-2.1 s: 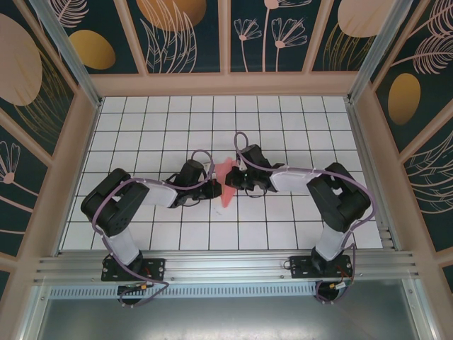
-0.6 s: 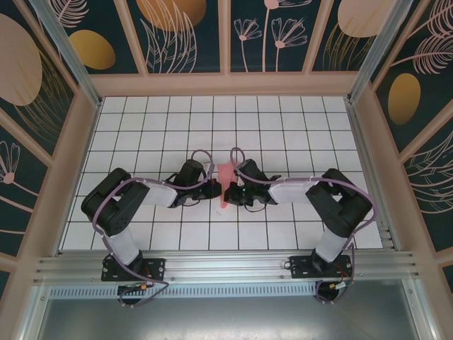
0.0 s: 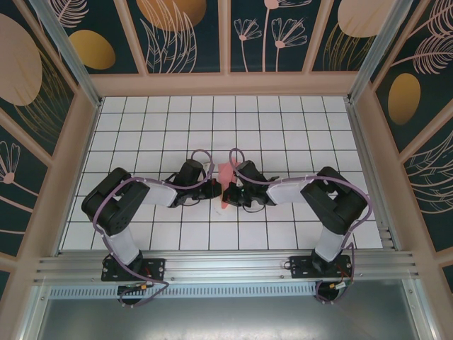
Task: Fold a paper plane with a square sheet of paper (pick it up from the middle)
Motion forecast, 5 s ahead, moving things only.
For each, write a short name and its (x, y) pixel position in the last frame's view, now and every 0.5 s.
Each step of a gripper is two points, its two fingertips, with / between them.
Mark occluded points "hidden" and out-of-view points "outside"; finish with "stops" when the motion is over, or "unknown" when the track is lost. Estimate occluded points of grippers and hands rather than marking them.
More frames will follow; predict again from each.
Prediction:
robot's right gripper: (224, 200)/(224, 200) (221, 201)/(222, 201) (222, 203)/(222, 203) (222, 206)/(222, 206) (232, 186)/(237, 188) (239, 180)/(249, 185) (236, 178)/(245, 183) (228, 175)/(237, 180) (225, 180)/(235, 185) (223, 182)/(227, 184) (228, 182)/(228, 182)

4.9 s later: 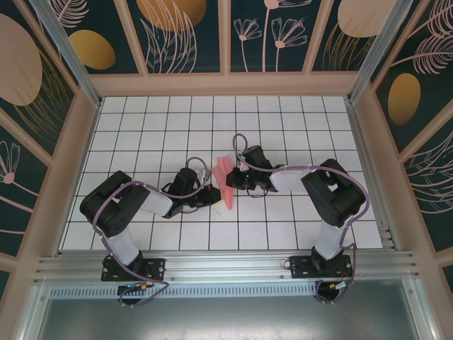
pink paper sheet: (224, 180) (234, 168) (232, 182) (232, 186) (228, 188) (227, 189) (228, 189) stops
robot's left gripper: (222, 196)/(223, 196) (206, 180)/(209, 179) (177, 182)/(182, 180) (171, 185)/(176, 182) (174, 189)/(179, 186) (190, 191)/(195, 190) (201, 192)/(206, 190) (211, 196)/(218, 192) (220, 195)/(227, 191) (225, 194)/(230, 191) (228, 193)/(228, 192)
robot's right gripper: (227, 182)/(227, 182) (241, 164)/(241, 164) (235, 181)/(237, 180) (223, 191)/(235, 186) (211, 190)/(226, 186) (228, 192)/(230, 192) (239, 193)/(240, 194) (240, 193)/(242, 194) (240, 193)/(242, 193) (240, 193)/(242, 193) (241, 190)/(246, 191)

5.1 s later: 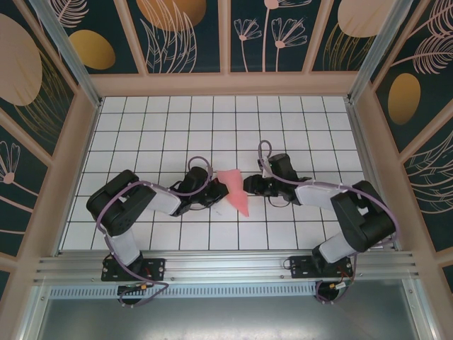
pink paper sheet: (232, 188) (232, 188) (232, 187) (232, 186) (229, 182) (227, 178) (226, 175) stops
robot's left gripper: (228, 192)/(229, 192) (229, 191)/(230, 190) (229, 190)/(229, 190) (228, 189)/(228, 189) (220, 187)/(225, 183) (212, 181)/(219, 175) (212, 181)/(220, 175) (217, 179)/(225, 174) (225, 174)/(232, 170) (227, 174)/(234, 170) (229, 171)/(236, 167)
robot's right gripper: (243, 186)/(249, 187) (237, 193)/(245, 187) (236, 208)/(241, 198) (234, 203)/(236, 199) (233, 196)/(233, 196) (230, 190)/(230, 190) (230, 187)/(230, 187) (230, 188)/(230, 188) (232, 187)/(232, 187) (232, 185)/(233, 186) (235, 186)/(240, 186)

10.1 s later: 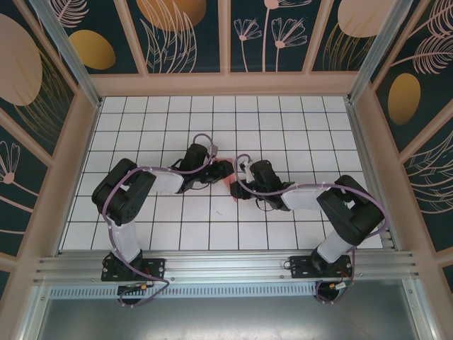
robot's left gripper: (227, 173)/(234, 170) (227, 174)/(234, 171) (227, 174)/(234, 171) (228, 172)/(235, 168) (226, 174)/(233, 171) (230, 176)/(237, 173) (234, 175)/(240, 173) (235, 176)/(242, 173) (237, 174)/(243, 172) stops
robot's right gripper: (231, 187)/(239, 186) (228, 193)/(235, 189) (231, 188)/(232, 188) (232, 190)/(232, 190) (235, 190)/(235, 190) (237, 191)/(237, 191) (238, 190)/(238, 191) (239, 190)/(239, 190) (242, 187)/(244, 189) (241, 181)/(251, 184) (241, 184)/(248, 185)

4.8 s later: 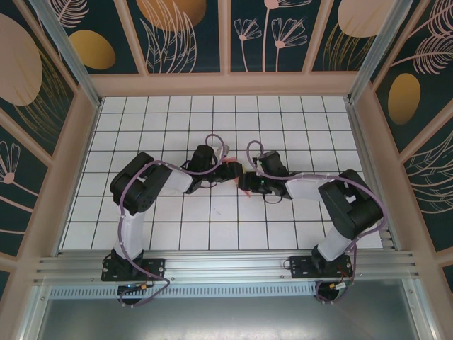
robot's right gripper: (240, 183)/(249, 185) (242, 185)/(244, 185) (243, 186)/(244, 186) (242, 180)/(243, 180) (238, 186)/(238, 186) (244, 187)/(245, 187) (247, 189)/(247, 189) (256, 193)/(256, 193) (244, 185)/(244, 186) (246, 190)/(247, 190) (252, 197)/(253, 198)

